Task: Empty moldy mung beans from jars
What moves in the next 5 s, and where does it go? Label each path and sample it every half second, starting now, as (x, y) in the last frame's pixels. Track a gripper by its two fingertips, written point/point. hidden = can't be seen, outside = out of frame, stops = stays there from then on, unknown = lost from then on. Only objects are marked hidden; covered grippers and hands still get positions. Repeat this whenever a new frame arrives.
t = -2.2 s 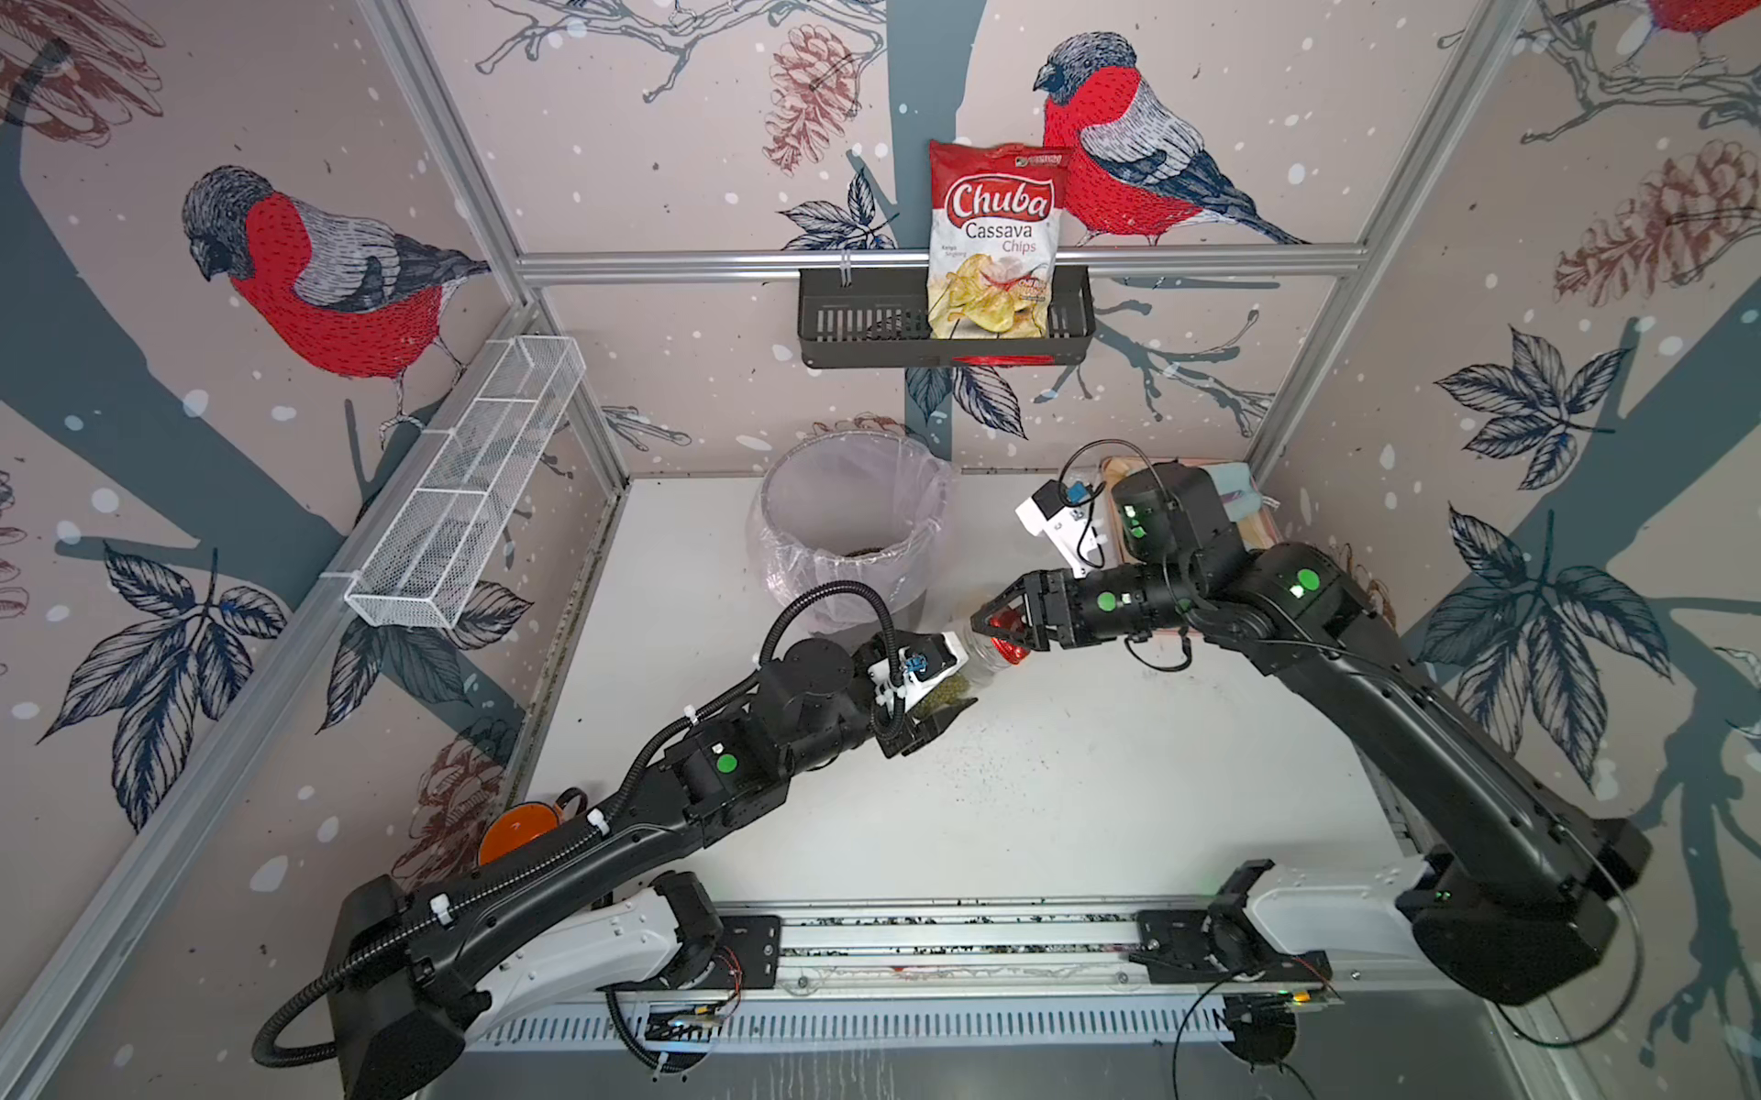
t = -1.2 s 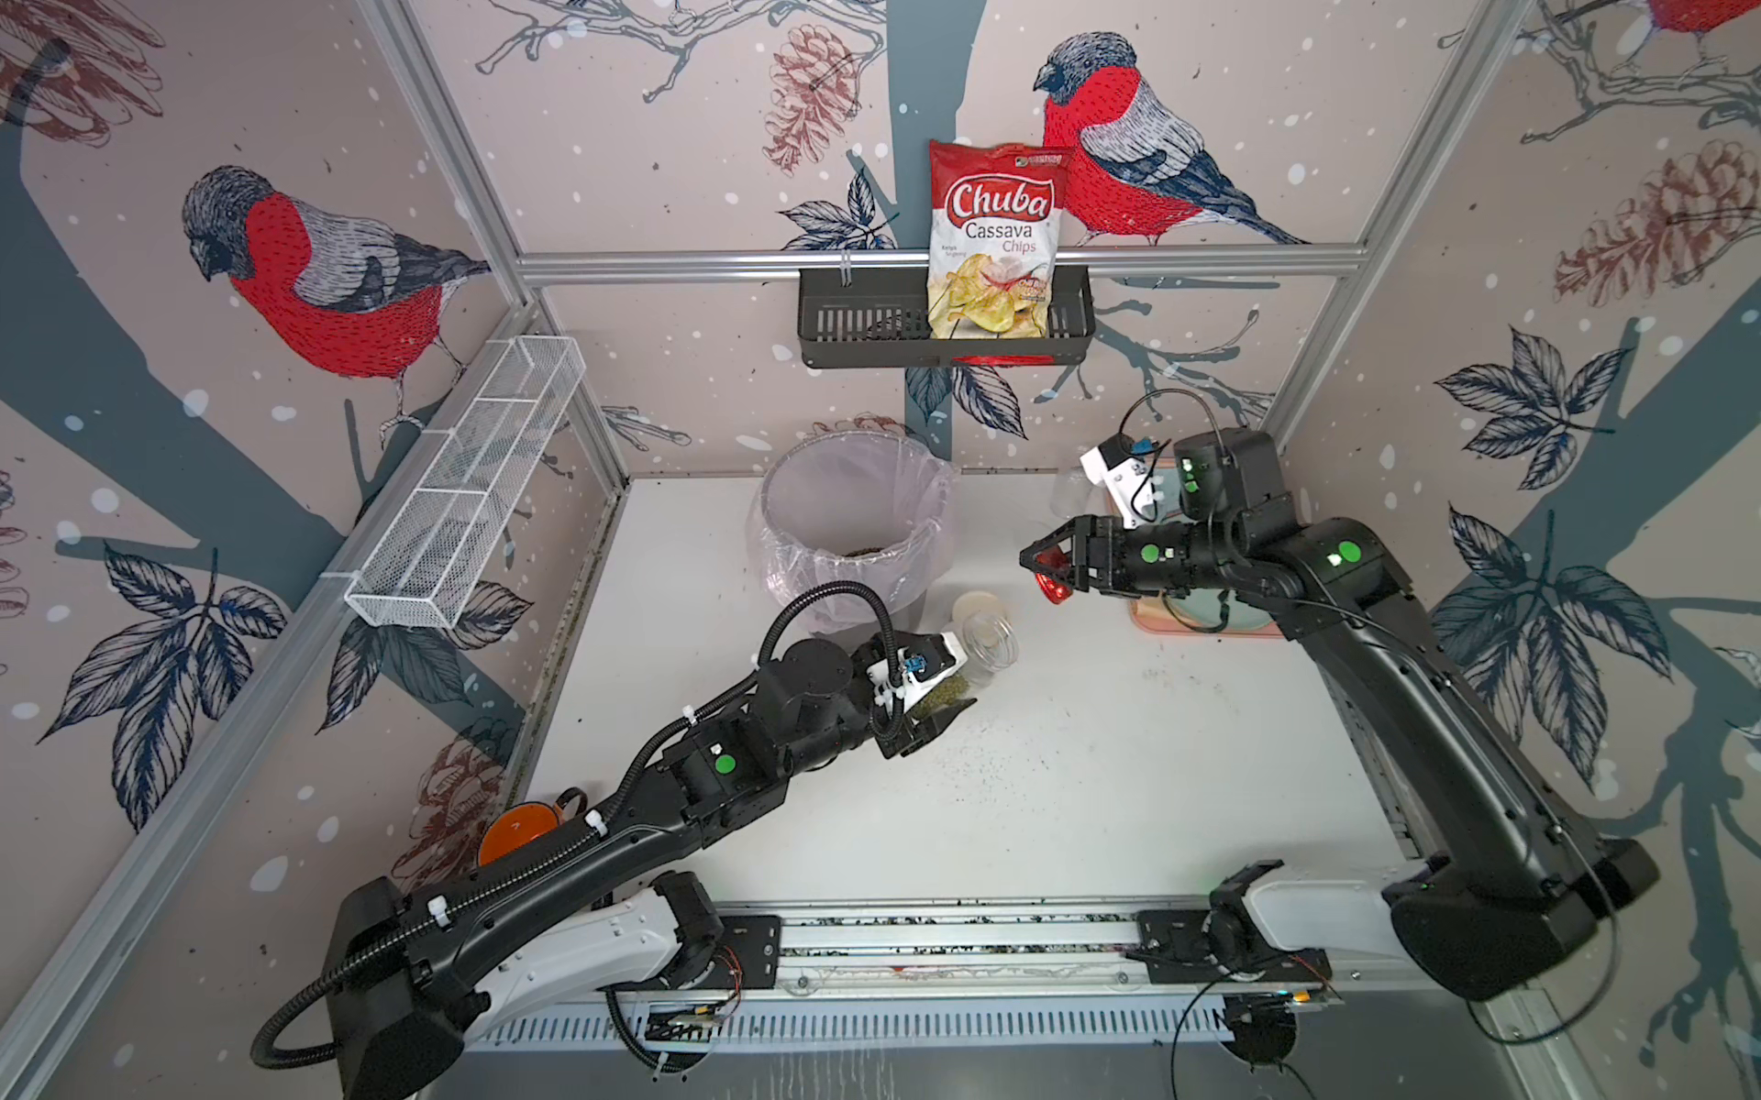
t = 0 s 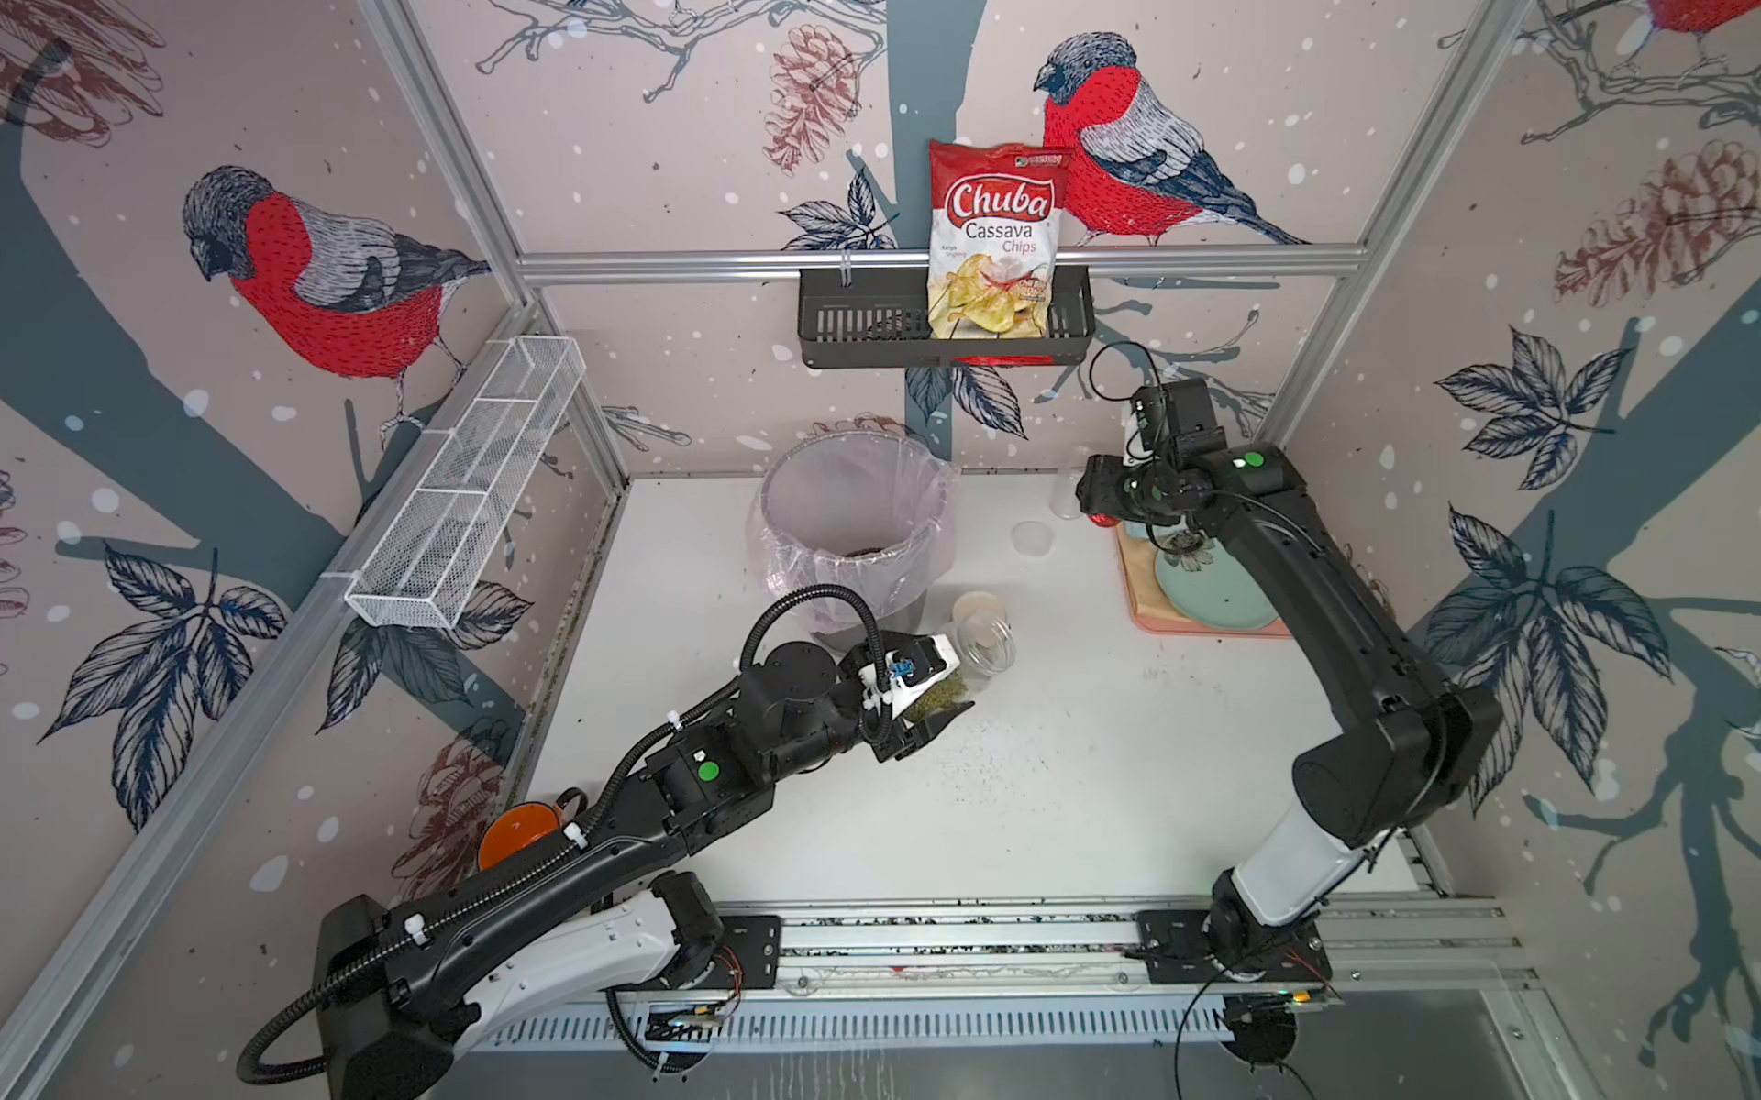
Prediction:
clear glass jar: (966, 668) (966, 669) (965, 671) (962, 671) (957, 668) (955, 666) (953, 664) (957, 654) (967, 609) (960, 555) (900, 500)
red jar lid: (1103, 511) (1108, 505) (1100, 518) (1086, 538) (1081, 544) (1081, 551) stops
robot's left gripper: (937, 641)/(967, 699) (938, 642)/(968, 701) (935, 644)/(965, 702) (929, 645)/(961, 701) (925, 643)/(958, 698) (925, 642)/(958, 697) (921, 639)/(954, 693) (926, 632)/(960, 686) (938, 582)/(975, 638) (916, 535)/(957, 587) (850, 479)/(893, 524)
robot's right gripper: (1080, 490)/(1125, 498) (1085, 486)/(1128, 494) (1078, 501)/(1119, 509) (1065, 528)/(1102, 538) (1065, 533)/(1099, 544) (1063, 546)/(1099, 556) (1057, 548)/(1104, 561) (1058, 500)/(1110, 514) (1072, 501)/(1129, 515) (1072, 523)/(1129, 537) (1065, 524)/(1121, 537)

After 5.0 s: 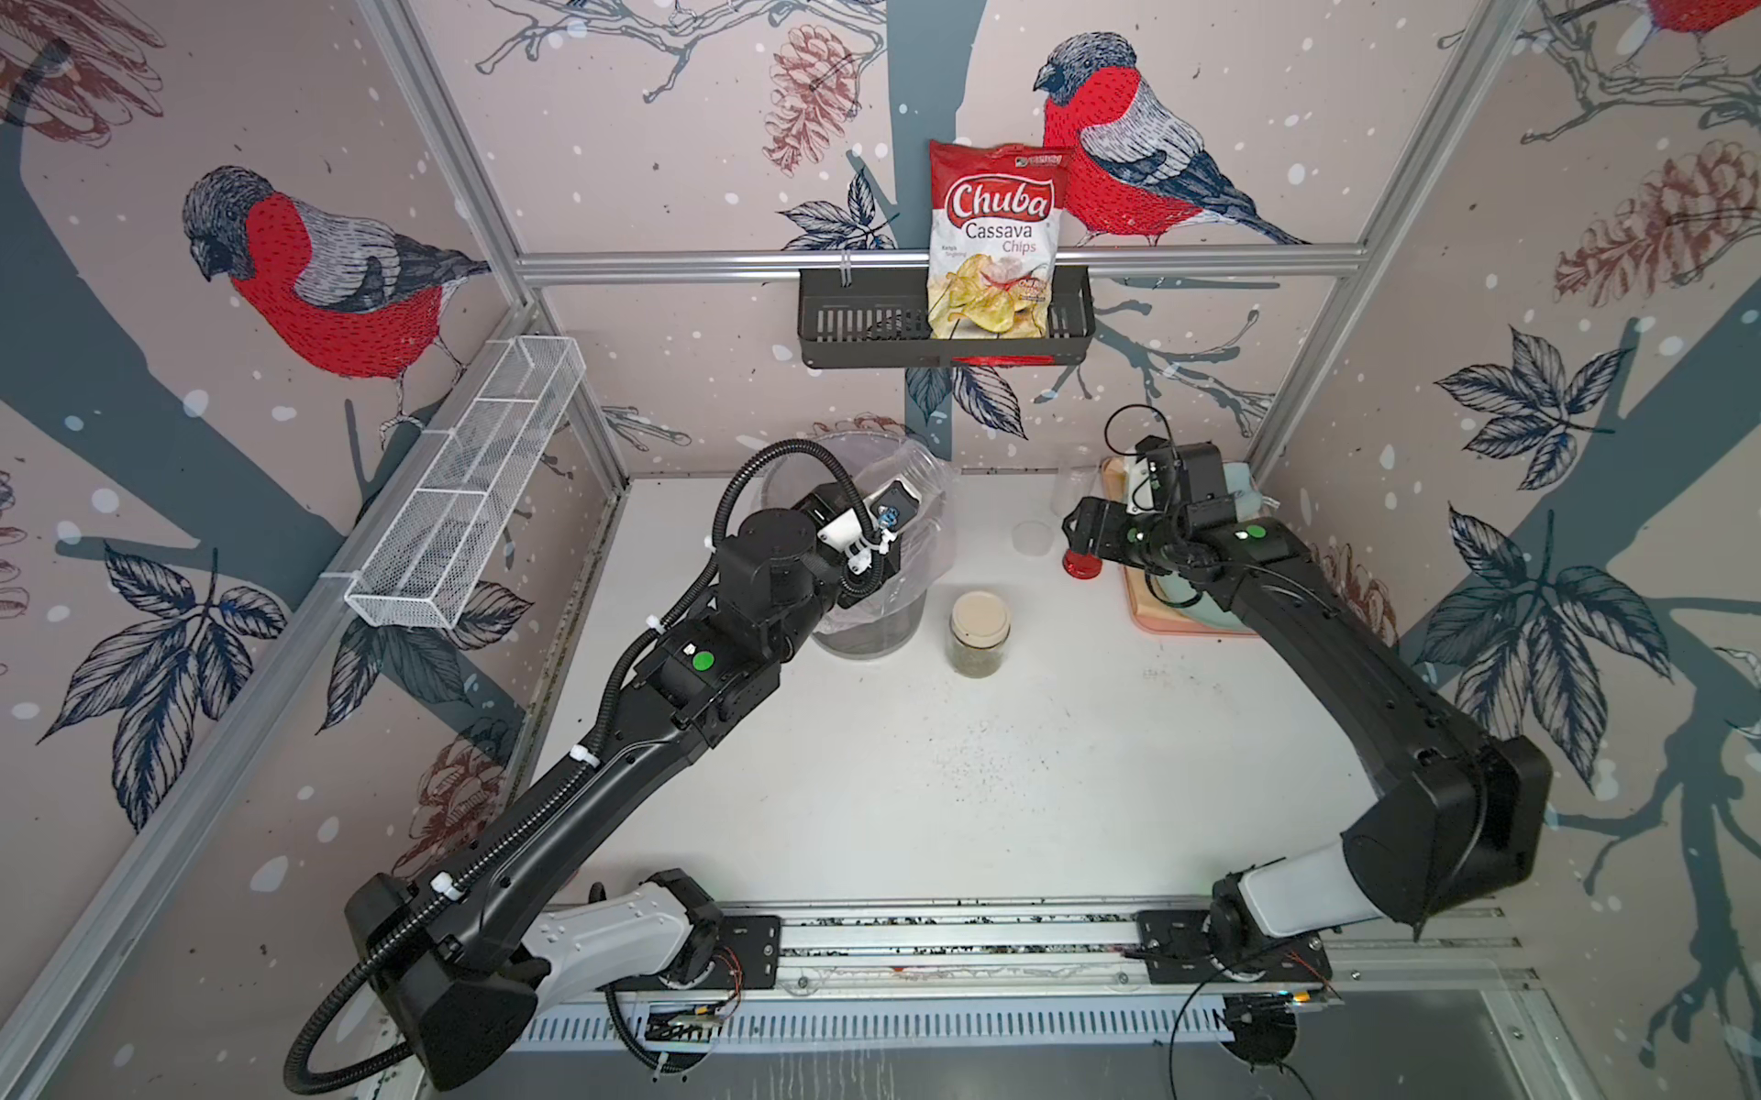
clear glass jar: (900, 500) (845, 473) (839, 476) (845, 478) (842, 478) (845, 478) (855, 483) (864, 478) (864, 477) (861, 484) (857, 492)
robot's left gripper: (850, 479)/(893, 524) (770, 441)/(816, 481) (756, 452)/(795, 491) (758, 445)/(791, 487) (754, 446)/(784, 489) (756, 443)/(782, 488) (776, 457)/(798, 502) (778, 439)/(801, 485) (771, 432)/(788, 480) (773, 431)/(779, 481) (770, 429)/(769, 480)

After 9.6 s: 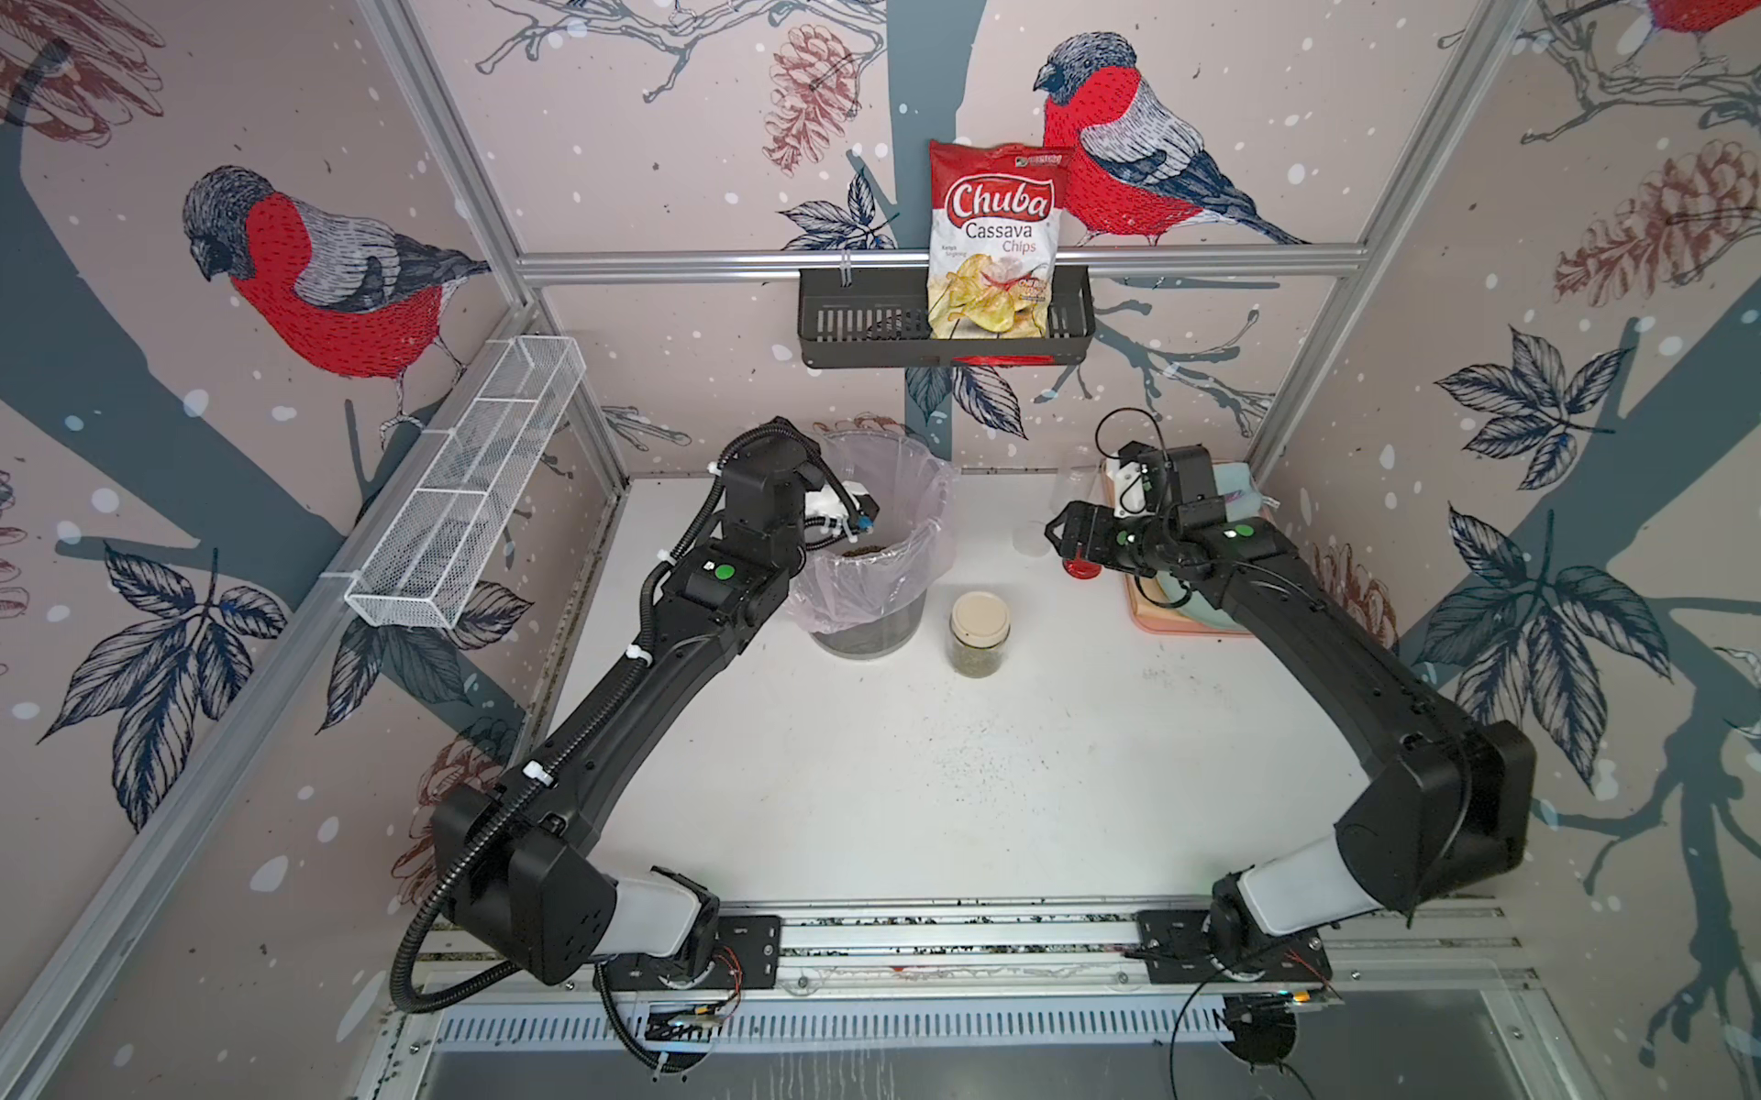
robot's left gripper: (783, 421)/(764, 467) (789, 417)/(766, 463) (793, 421)/(769, 466) (796, 431)/(776, 476) (795, 424)/(774, 468) (822, 423)/(796, 465) (828, 448)/(801, 489) (827, 444)/(800, 485) (814, 428)/(788, 470) (820, 420)/(795, 462) (823, 411)/(801, 456)
robot's right gripper: (1048, 530)/(1100, 544) (1046, 531)/(1098, 544) (1042, 528)/(1094, 541) (1019, 469)/(1064, 478) (910, 450)/(944, 432) (876, 451)/(905, 438) (852, 470)/(880, 459) (853, 477)/(882, 464) (926, 438)/(958, 433) (947, 413)/(981, 412) (983, 397)/(1023, 406)

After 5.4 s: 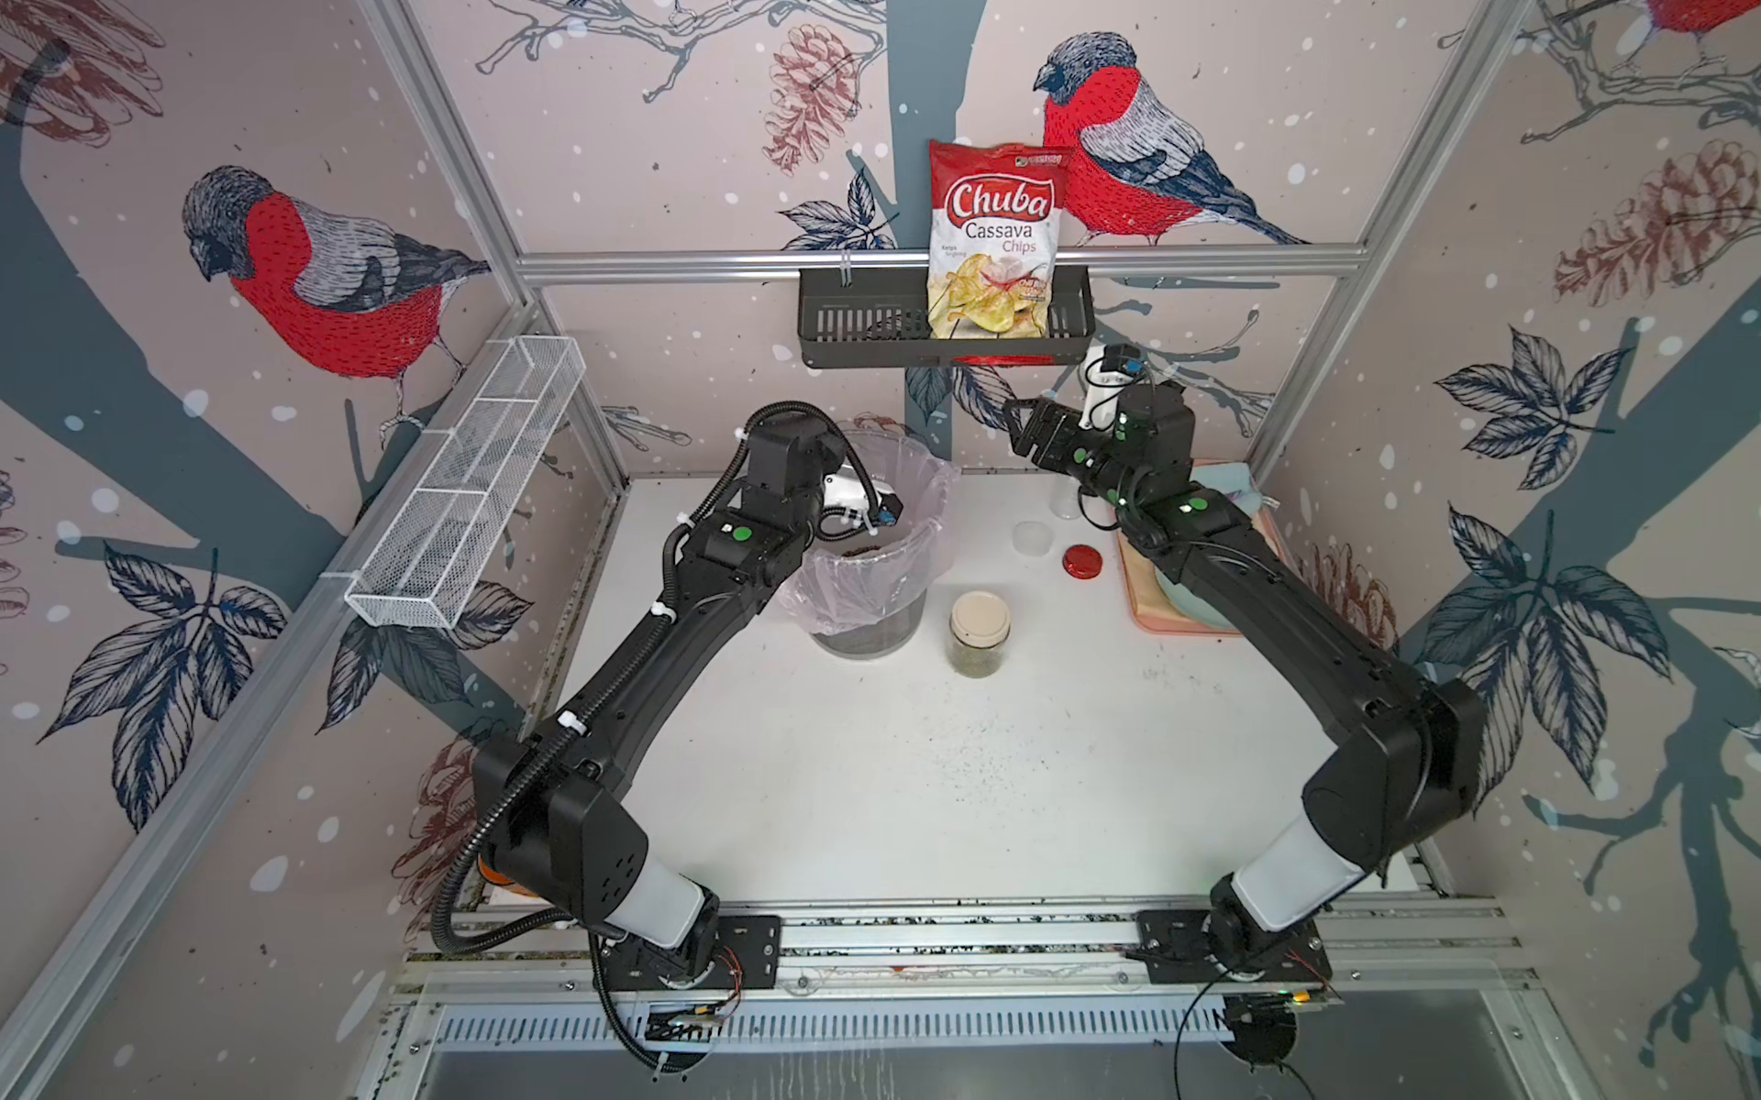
clear glass jar: (867, 503) (883, 478) (899, 419) (910, 446) (920, 474) (931, 498) (939, 501) (945, 502) (950, 497) (965, 489) (1041, 469)
robot's left gripper: (818, 424)/(801, 471) (826, 418)/(826, 470) (848, 388)/(878, 443) (865, 433)/(906, 484) (904, 479)/(945, 521) (923, 496)/(960, 537) (934, 504)/(967, 546) (941, 508)/(973, 551) (937, 503)/(977, 556) (928, 489)/(977, 551) (878, 483)/(941, 543)
robot's right gripper: (1006, 405)/(1049, 418) (1045, 401)/(1097, 418) (1074, 428)/(1130, 444) (1084, 461)/(1140, 474) (1052, 497)/(1097, 486) (1004, 544)/(1026, 512) (955, 536)/(974, 499) (924, 524)/(944, 489) (922, 522)/(940, 491) (938, 502)/(962, 474) (1004, 438)/(1053, 430)

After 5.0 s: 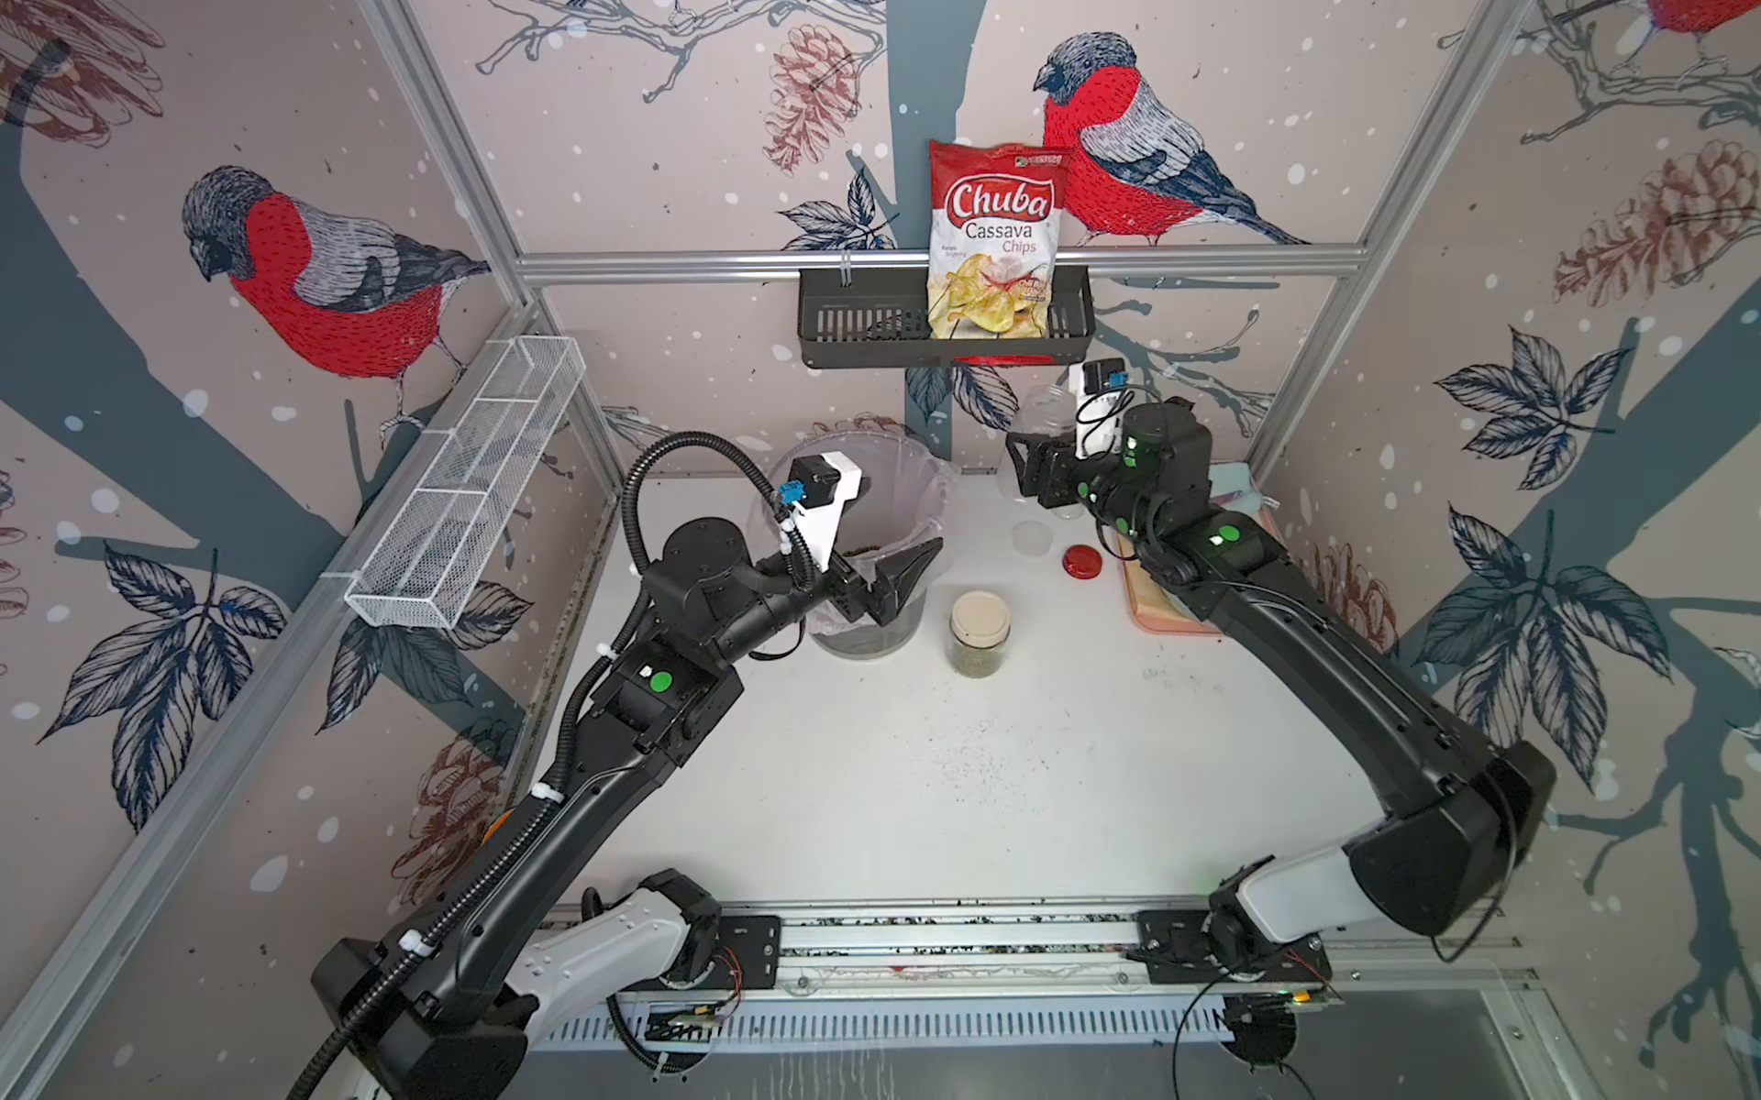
clear glass jar: (1046, 467) (1065, 487) hidden (1035, 553) stops
robot's left gripper: (870, 482)/(936, 539) (761, 491)/(848, 507) (752, 501)/(839, 516) (749, 502)/(837, 518) (745, 499)/(834, 515) (744, 495)/(833, 511) (741, 497)/(832, 515) (736, 502)/(827, 520) (754, 500)/(842, 524) (757, 512)/(843, 533) (752, 521)/(837, 542)
robot's right gripper: (1009, 438)/(1059, 431) (1054, 493)/(1104, 496) (1037, 544)/(1081, 553) (1022, 547)/(1065, 555) (1017, 530)/(1060, 536) (1012, 530)/(1066, 537) (1014, 510)/(1076, 520) (1034, 451)/(1102, 464) (1023, 473)/(1091, 478) (998, 536)/(1064, 537) (966, 604)/(1031, 595)

